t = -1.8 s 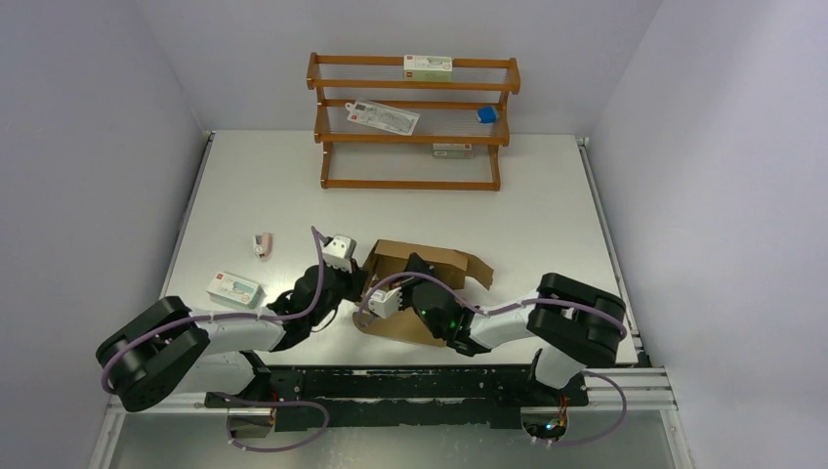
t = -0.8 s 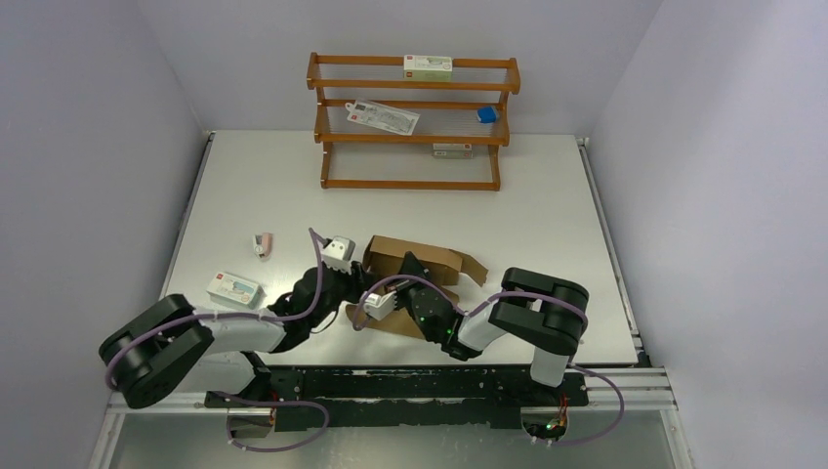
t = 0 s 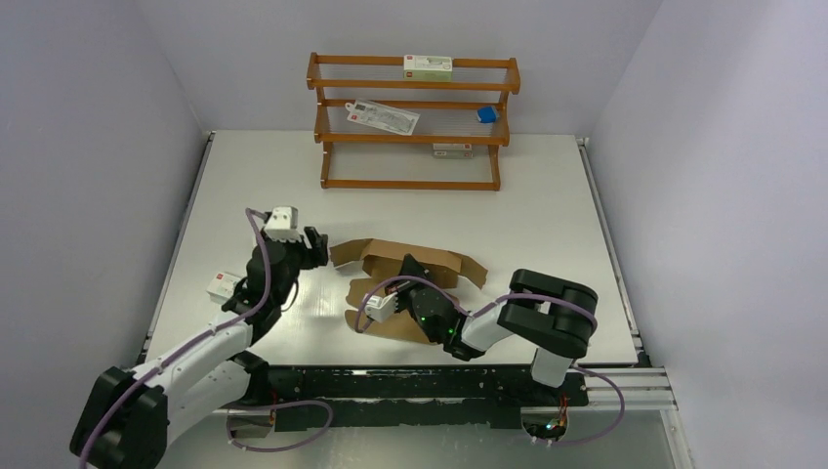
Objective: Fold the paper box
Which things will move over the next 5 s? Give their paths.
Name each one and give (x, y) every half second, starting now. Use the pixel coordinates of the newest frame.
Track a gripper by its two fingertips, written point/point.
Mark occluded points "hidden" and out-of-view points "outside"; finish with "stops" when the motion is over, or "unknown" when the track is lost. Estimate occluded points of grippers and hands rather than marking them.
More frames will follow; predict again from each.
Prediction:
robot's left gripper: (300, 234)/(326, 235) (316, 226)/(337, 229) (334, 241)/(350, 246) (348, 255)/(362, 260) (353, 269)/(367, 276) (359, 265)/(373, 273) (362, 262)/(375, 269) (364, 263)/(376, 268) (367, 258)/(376, 262) (359, 258)/(369, 259) (356, 257)/(363, 258)
robot's right gripper: (404, 256)/(404, 256) (404, 257)/(404, 257) (404, 257)/(404, 257) (404, 257)/(404, 257) (404, 257)/(404, 257) (403, 257)/(403, 257) (401, 260)/(401, 260) (399, 264)/(399, 264) (398, 264)/(398, 264) (393, 267)/(393, 267) (389, 270)/(389, 269)

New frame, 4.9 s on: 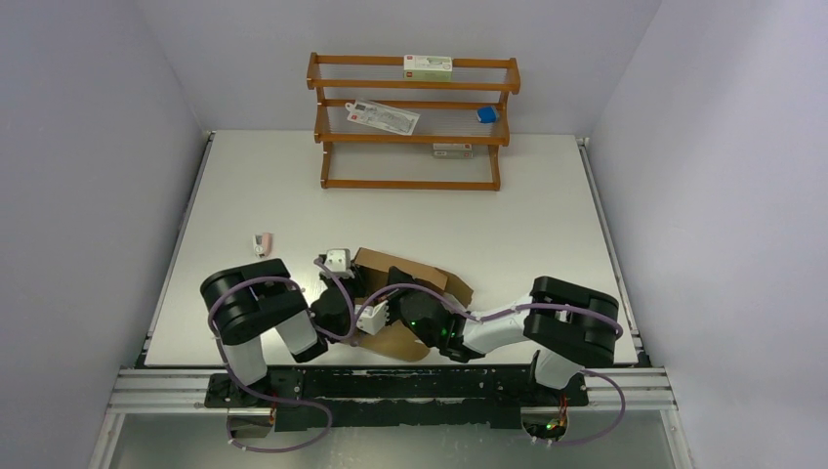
brown cardboard box: (402, 301) (401, 302) (401, 301) (400, 299) (395, 303) (392, 305) (389, 304) (385, 302) stops
robot's left gripper: (356, 257)/(363, 258) (354, 261)/(360, 261) (353, 260)/(359, 259) (358, 258)/(363, 256) (342, 263)/(356, 258) (328, 270)/(354, 264) (327, 267)/(352, 263) (334, 265)/(359, 268) (348, 264)/(368, 269) stops

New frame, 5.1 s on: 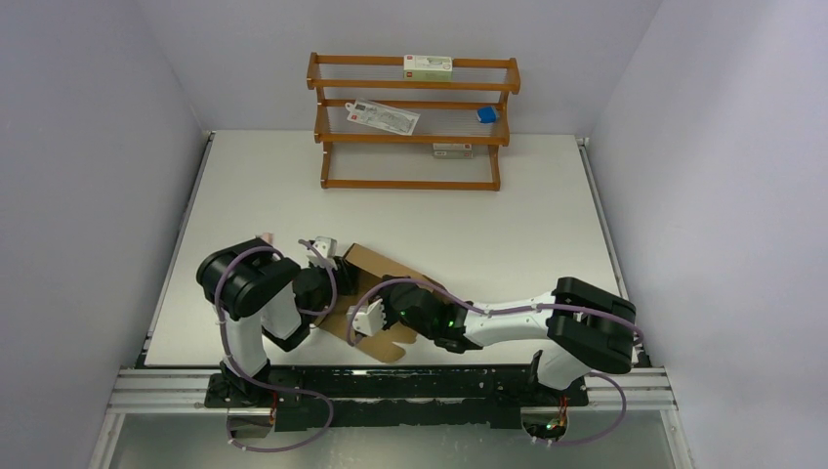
robot's left gripper: (353, 262)/(360, 263) (344, 256)/(353, 256) (337, 259)/(346, 258) (338, 263)/(351, 261) (329, 274)/(350, 271) (327, 255)/(348, 252) (309, 253)/(340, 247) (315, 235)/(341, 230) (331, 240)/(350, 237) (344, 241)/(351, 240) (343, 249)/(347, 248)
robot's right gripper: (384, 279)/(383, 277) (378, 278)/(378, 276) (374, 281)/(373, 279) (376, 281)/(376, 278) (379, 282)/(378, 272) (385, 283)/(387, 261) (392, 276)/(416, 247) (398, 279)/(428, 272) (407, 278)/(427, 280) (402, 272)/(418, 274) (402, 269)/(417, 272)

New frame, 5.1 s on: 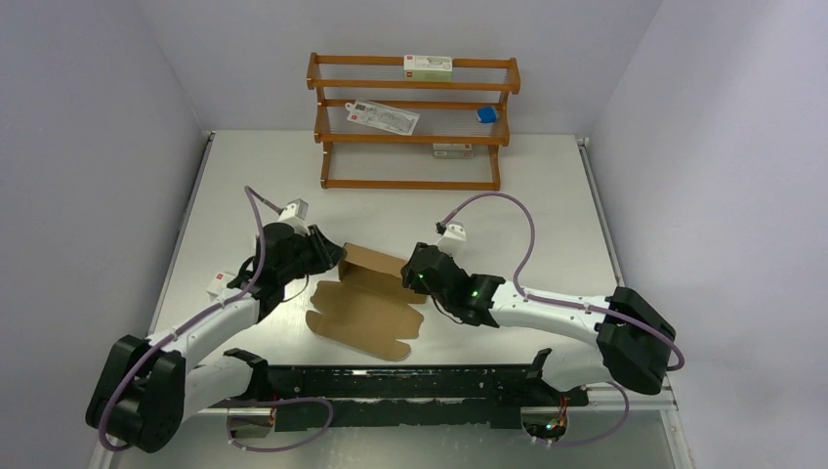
robot's left gripper: (341, 251)/(346, 250) (333, 267)/(338, 266) (329, 272)/(336, 269) (329, 271)/(337, 269) (329, 271)/(337, 268) (330, 270)/(338, 267) (329, 271)/(337, 268) (325, 269)/(333, 266) stops
robot's right gripper: (403, 268)/(417, 271) (403, 264)/(410, 265) (400, 255)/(412, 257) (426, 261)/(441, 263) (423, 275)/(434, 278) (408, 278)/(416, 278) (402, 276)/(408, 275) (407, 275)/(420, 271) (420, 263)/(447, 255) (428, 258)/(449, 243) (414, 260)/(424, 248)

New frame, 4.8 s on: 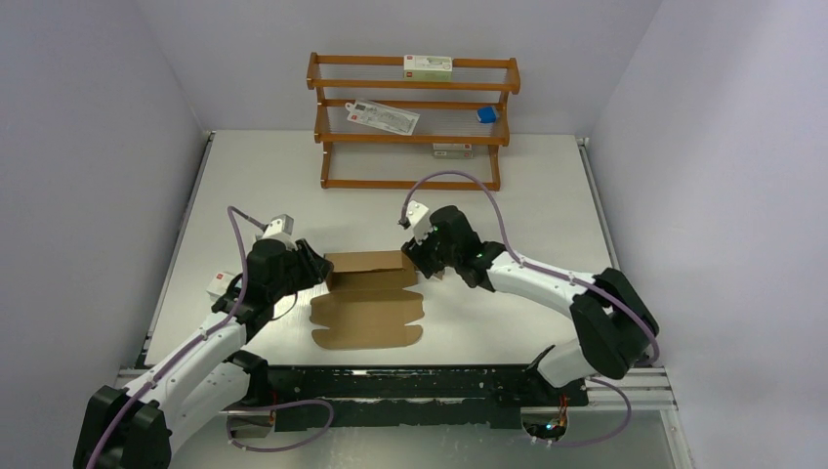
brown cardboard box: (369, 299) (368, 300) (366, 300) (363, 285) (366, 267) (361, 267) (356, 267) (355, 266) (360, 277) (371, 284) (374, 288)
robot's left gripper: (321, 266)/(331, 263) (321, 266)/(331, 263) (323, 266)/(333, 263) (324, 267)/(334, 264) (318, 262)/(335, 258) (325, 226)/(349, 220) (326, 217)/(341, 212) (340, 213)/(344, 211) (329, 229)/(333, 227) (325, 251)/(330, 249) (324, 258)/(330, 256)
robot's right gripper: (414, 261)/(428, 244) (413, 263)/(417, 257) (412, 267)/(415, 264) (413, 262)/(414, 261) (416, 262)/(417, 262) (413, 264)/(414, 263) (412, 265)/(413, 264) (412, 266)/(412, 266) (413, 260)/(413, 259) stops

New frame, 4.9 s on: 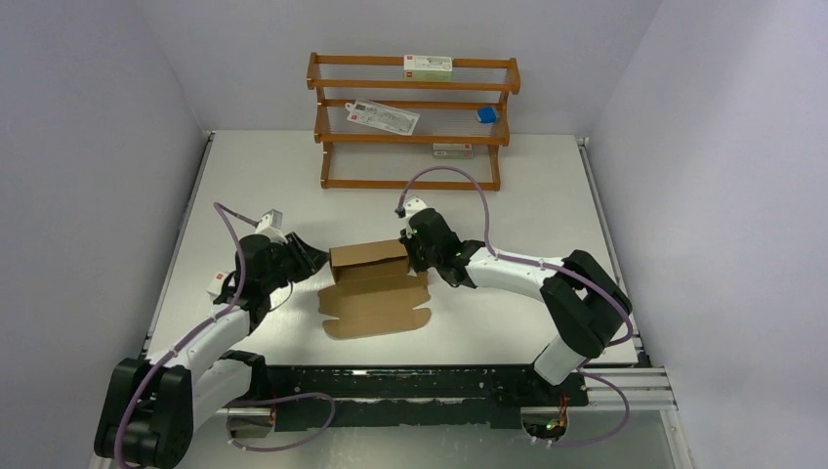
brown cardboard box: (374, 288) (374, 290) (376, 291) (373, 297) (373, 299) (375, 299) (373, 303) (371, 305) (368, 307) stops
robot's left gripper: (324, 258)/(330, 255) (321, 261)/(330, 256) (321, 265)/(330, 260) (315, 264)/(325, 256) (320, 272)/(329, 265) (323, 276)/(328, 273) stops
robot's right gripper: (408, 256)/(410, 255) (409, 255)/(410, 254) (408, 254)/(409, 254) (401, 257)/(402, 257) (401, 257)/(401, 257) (401, 257)/(401, 257) (400, 262)/(402, 261) (403, 271)/(408, 269) (402, 282)/(409, 277) (395, 292)/(406, 278) (393, 306)/(400, 284)

